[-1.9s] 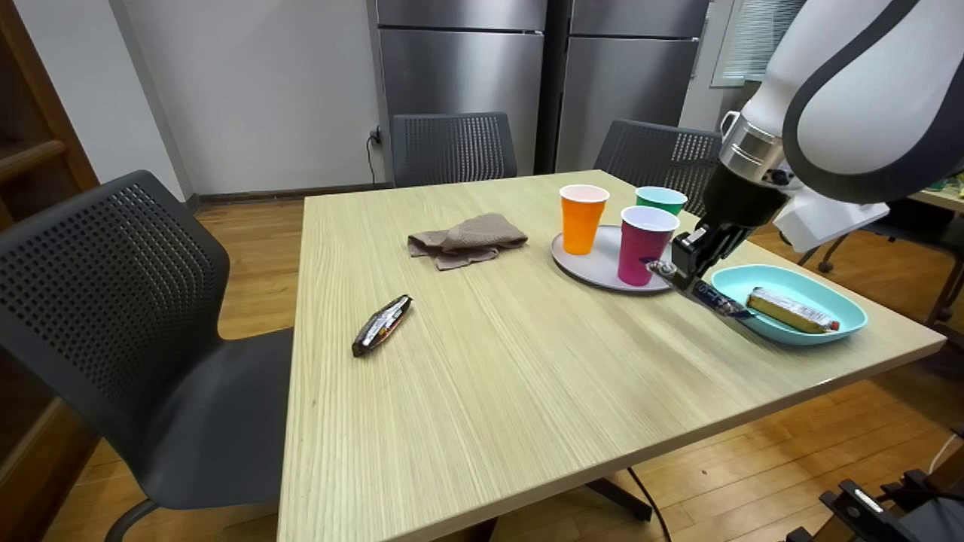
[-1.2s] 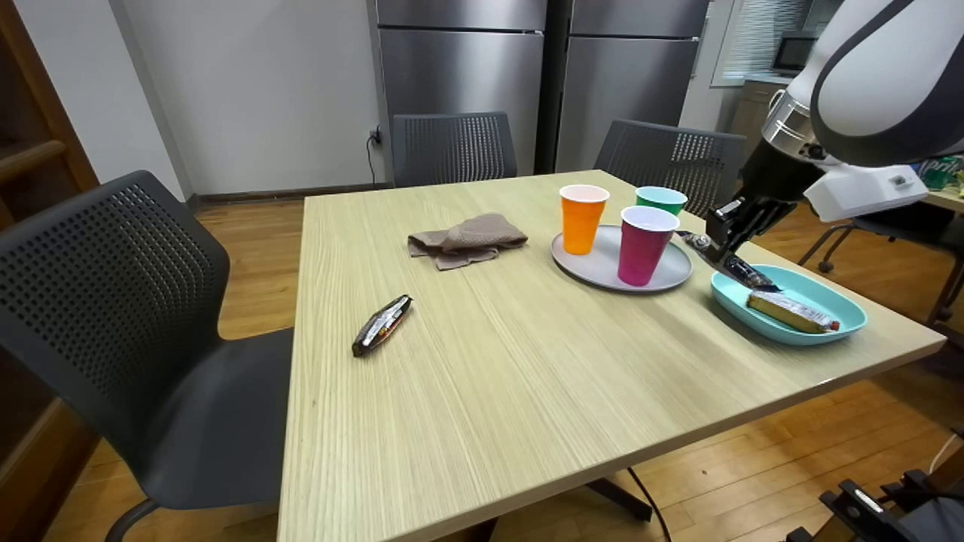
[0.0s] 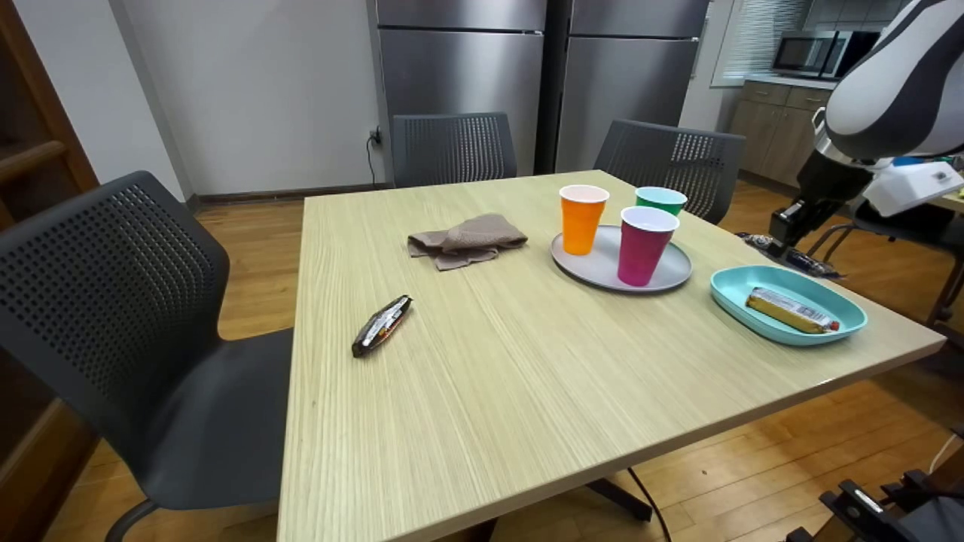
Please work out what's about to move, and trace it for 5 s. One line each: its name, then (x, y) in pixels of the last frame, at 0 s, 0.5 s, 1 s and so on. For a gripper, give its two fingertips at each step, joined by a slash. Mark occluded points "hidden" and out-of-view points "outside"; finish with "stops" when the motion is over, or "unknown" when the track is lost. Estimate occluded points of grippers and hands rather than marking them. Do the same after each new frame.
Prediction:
dark silver and blue snack bar: (789, 256) (800, 276) (797, 289) stops
gripper: (782, 252)/(775, 255) (793, 270)/(785, 274) (789, 237)/(762, 251) (743, 227)/(711, 241) (707, 240)/(676, 252) (676, 243)/(645, 255) (645, 253)/(611, 266) (614, 260)/(576, 276) (574, 259)/(533, 278) stops

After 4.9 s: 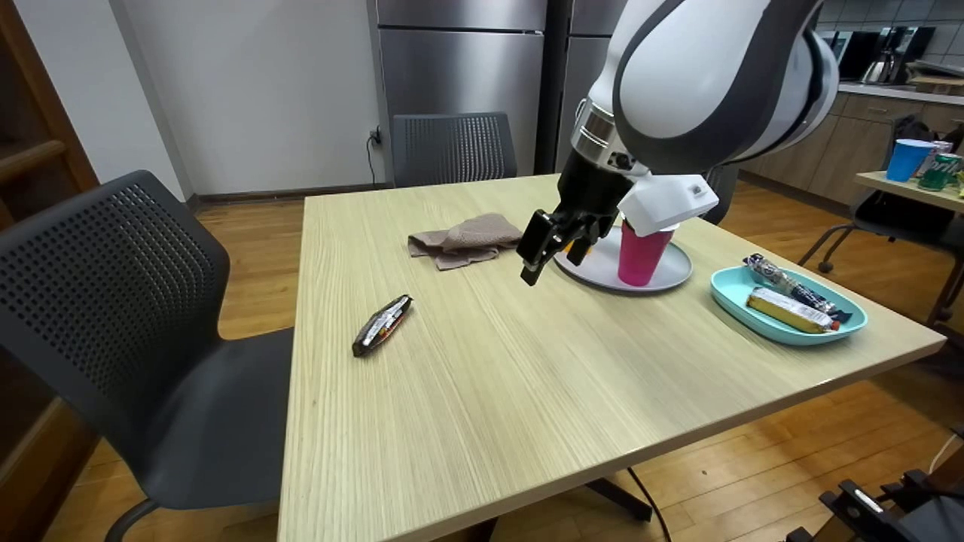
brown wrapped candy bar: (383, 325) (383, 325) (383, 325) (383, 325) (383, 325) (383, 325) (384, 325) (388, 324) (403, 316) (429, 308) (485, 307)
gripper: (570, 262)/(529, 281) (534, 261)/(482, 273) (471, 273)/(409, 285) (438, 284)/(374, 293) (427, 302)/(364, 307) (422, 314)/(361, 318) (412, 320)/(369, 322) (393, 321)/(383, 322) (392, 313)/(382, 314) (427, 306)/(417, 308) (480, 305)/(471, 307)

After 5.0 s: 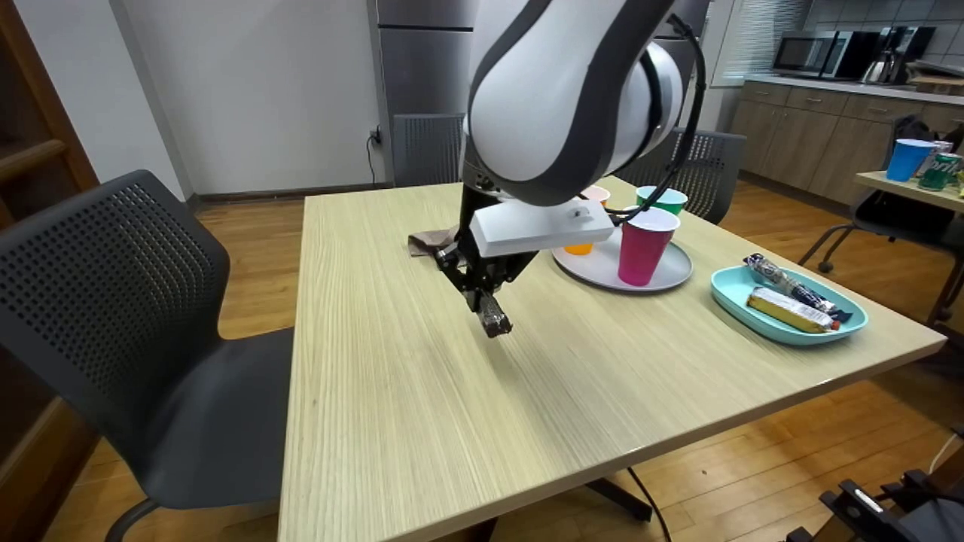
brown wrapped candy bar: (485, 307) (533, 333) (582, 319) (631, 302) (679, 286) (723, 274) (750, 265) (756, 269) (756, 277) (755, 287) (751, 299)
gripper: (480, 305)/(471, 307) (526, 328)/(516, 330) (583, 332)/(573, 334) (635, 306)/(626, 308) (670, 286)/(662, 286) (715, 272)/(707, 273) (744, 264)/(736, 265) (752, 267)/(745, 268) (755, 280)/(748, 281) (756, 281)/(741, 284) (743, 255)/(707, 267)

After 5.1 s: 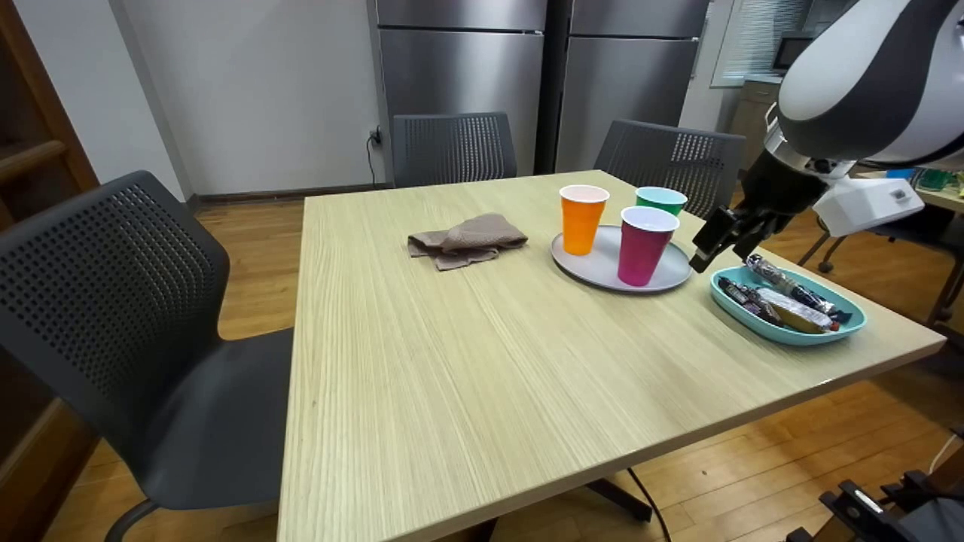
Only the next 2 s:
gripper: (737, 254)/(698, 268) (681, 283)/(633, 288) (660, 300)/(605, 295) (659, 311)/(600, 299) (657, 311)/(598, 297)

